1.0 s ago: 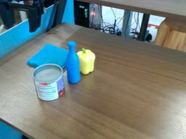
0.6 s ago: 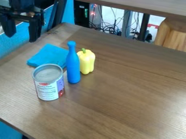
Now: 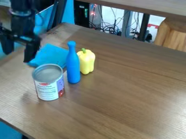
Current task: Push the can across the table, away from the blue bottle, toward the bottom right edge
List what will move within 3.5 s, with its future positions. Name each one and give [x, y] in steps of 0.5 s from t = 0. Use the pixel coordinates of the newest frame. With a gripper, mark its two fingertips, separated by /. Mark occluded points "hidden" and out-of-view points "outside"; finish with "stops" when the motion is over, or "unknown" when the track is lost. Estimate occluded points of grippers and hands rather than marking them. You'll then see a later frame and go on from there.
tin can with a label: [49, 82] [50, 83] [58, 87] [69, 92] [86, 99] [105, 109] [124, 119] [141, 126]
black robot gripper: [7, 55]/[26, 62] [9, 65]/[27, 73] [18, 71]/[35, 79] [30, 78]/[47, 85] [46, 84]/[65, 91] [63, 91]/[82, 100] [79, 98]/[99, 108] [91, 102]/[114, 114]

